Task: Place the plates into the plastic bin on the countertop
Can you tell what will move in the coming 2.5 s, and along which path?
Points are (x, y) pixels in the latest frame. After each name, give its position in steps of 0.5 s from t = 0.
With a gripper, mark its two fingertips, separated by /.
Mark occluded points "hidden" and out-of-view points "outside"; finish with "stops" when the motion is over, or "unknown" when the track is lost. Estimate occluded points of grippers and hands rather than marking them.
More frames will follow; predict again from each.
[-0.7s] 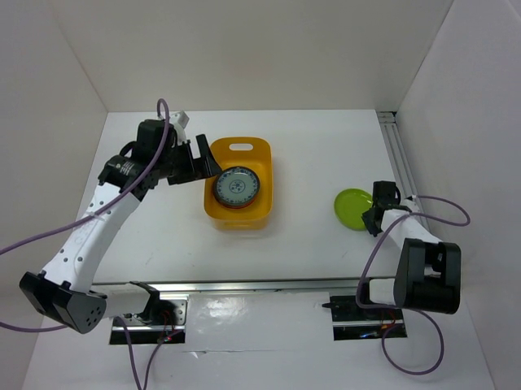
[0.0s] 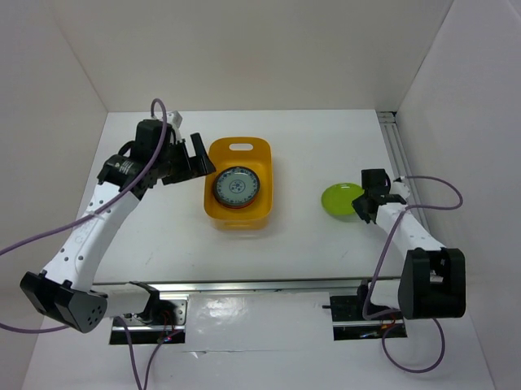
green plate: (344, 200) (316, 173) (254, 168) (244, 180) (235, 184) (234, 184)
robot's left gripper: (188, 175)/(214, 168) (160, 176)/(185, 162) (146, 180)/(168, 164) (144, 178)/(166, 160) (127, 162)/(148, 142) (97, 156)/(121, 133)
robot's right gripper: (359, 210)/(360, 211) (345, 164)/(345, 165) (272, 164)/(272, 164) (249, 168)/(267, 168) (260, 130)/(290, 130) (362, 120)/(399, 129)

